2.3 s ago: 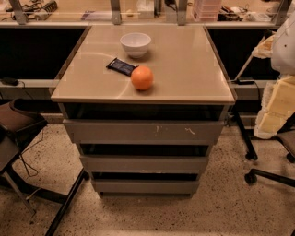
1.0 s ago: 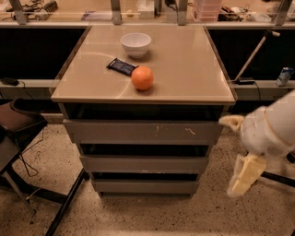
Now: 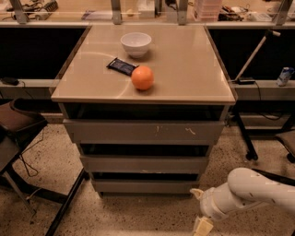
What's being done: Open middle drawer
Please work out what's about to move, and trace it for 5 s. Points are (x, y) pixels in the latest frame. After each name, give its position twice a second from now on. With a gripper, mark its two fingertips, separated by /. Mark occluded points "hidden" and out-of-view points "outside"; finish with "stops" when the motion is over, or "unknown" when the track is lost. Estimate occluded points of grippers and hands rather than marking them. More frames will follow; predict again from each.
robot gripper: (191, 190)/(196, 234) (190, 178)/(190, 224) (189, 166)/(184, 213) (189, 156)/(180, 202) (189, 151)/(177, 194) (189, 147)/(173, 185) (184, 146)/(168, 184) (180, 149)/(161, 188) (178, 151)/(158, 189) (178, 148)/(160, 185) (179, 143)/(160, 175)

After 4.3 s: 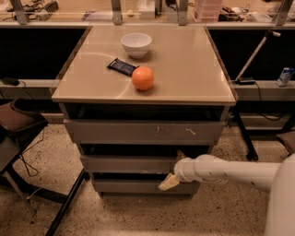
robot gripper: (178, 150)/(160, 188) (179, 145)/(160, 178) (178, 144)/(159, 178) (176, 146)/(159, 179) (174, 148)/(159, 177) (169, 152)/(162, 167) (167, 155)/(162, 166) (166, 157)/(162, 166) (166, 161)/(163, 169) (167, 163)/(164, 172) (167, 164)/(164, 173)

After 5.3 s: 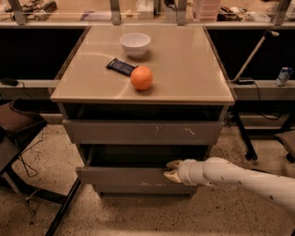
gray drawer: (143, 170) (144, 170) (144, 171) (143, 172) (144, 172) (143, 174) (143, 175) (143, 177) (143, 179) (142, 180) (142, 182)
robot gripper: (166, 165)/(164, 174) (167, 166)/(165, 175) (167, 168)/(165, 176) (167, 170)/(165, 178) (167, 171)/(165, 179) (167, 175)/(166, 184) (167, 177)/(166, 185) (167, 184)/(166, 193) (168, 187)/(166, 197) (168, 191)/(166, 201) (168, 195)/(166, 206)

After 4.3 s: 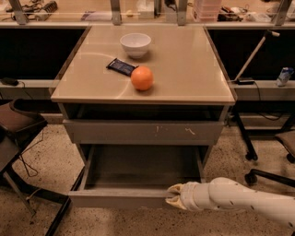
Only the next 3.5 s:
gray drawer: (142, 180) (142, 181) (142, 183) (142, 184) (142, 186) stops
robot gripper: (168, 190)/(166, 200) (168, 193)/(166, 204) (169, 197)/(166, 208) (169, 200)/(166, 212) (170, 203)/(166, 215) (170, 205)/(166, 217) (170, 207)/(166, 219) (170, 208)/(166, 220)

